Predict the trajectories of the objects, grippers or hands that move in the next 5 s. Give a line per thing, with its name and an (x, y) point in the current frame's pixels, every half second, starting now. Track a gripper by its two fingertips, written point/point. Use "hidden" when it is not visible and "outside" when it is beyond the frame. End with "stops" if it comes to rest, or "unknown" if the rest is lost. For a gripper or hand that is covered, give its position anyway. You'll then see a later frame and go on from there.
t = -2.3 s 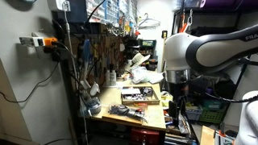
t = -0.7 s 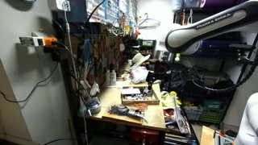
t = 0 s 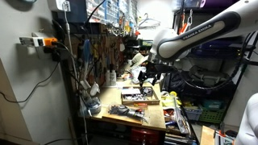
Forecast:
small white cylinder: (129, 97) (129, 97) (129, 97) (129, 97) (129, 97) (129, 97) (129, 97) (129, 97) (127, 97) (121, 96) (116, 95)
gripper: (152, 85)/(141, 86) (150, 86)/(138, 86) (142, 89)/(131, 89) (138, 93)/(127, 93) (138, 92)/(127, 93) (135, 96)/(124, 96) (133, 97)/(124, 97) (131, 98)/(126, 99) (130, 96)/(126, 96) (126, 91)/(122, 91) (119, 92)/(115, 91)

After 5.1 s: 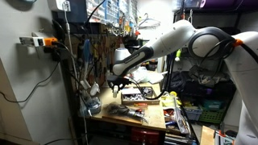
gripper: (118, 93)/(114, 92) (115, 96)/(111, 95) (116, 97)/(110, 96) (120, 94)/(110, 94) (127, 91)/(116, 92) (136, 92)/(126, 94) (140, 93)/(130, 94) (140, 94)/(130, 93) (136, 96)/(130, 95) (133, 95)/(130, 95) (133, 96)/(129, 96)

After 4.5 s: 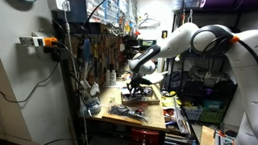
small dark metal part: (133, 97) (133, 97) (132, 97) (132, 96) (132, 94) (127, 92) (122, 90) (120, 90) (119, 91) (117, 91) (114, 92)
gripper: (133, 95)/(130, 95) (133, 96)/(128, 96) (132, 97)/(129, 97) (132, 96)/(130, 96) (135, 95)/(133, 95) (131, 92)/(129, 92) (121, 90)/(118, 90) (120, 90)/(118, 90) (121, 90)/(119, 90) (118, 90)/(116, 90) (115, 94)/(113, 93)

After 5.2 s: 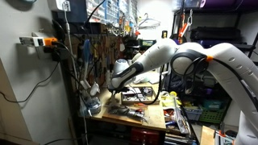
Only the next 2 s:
gripper: (114, 95)/(112, 95) (115, 95)/(110, 94) (119, 90)/(109, 89) (127, 89)/(118, 90) (136, 90)/(127, 92)

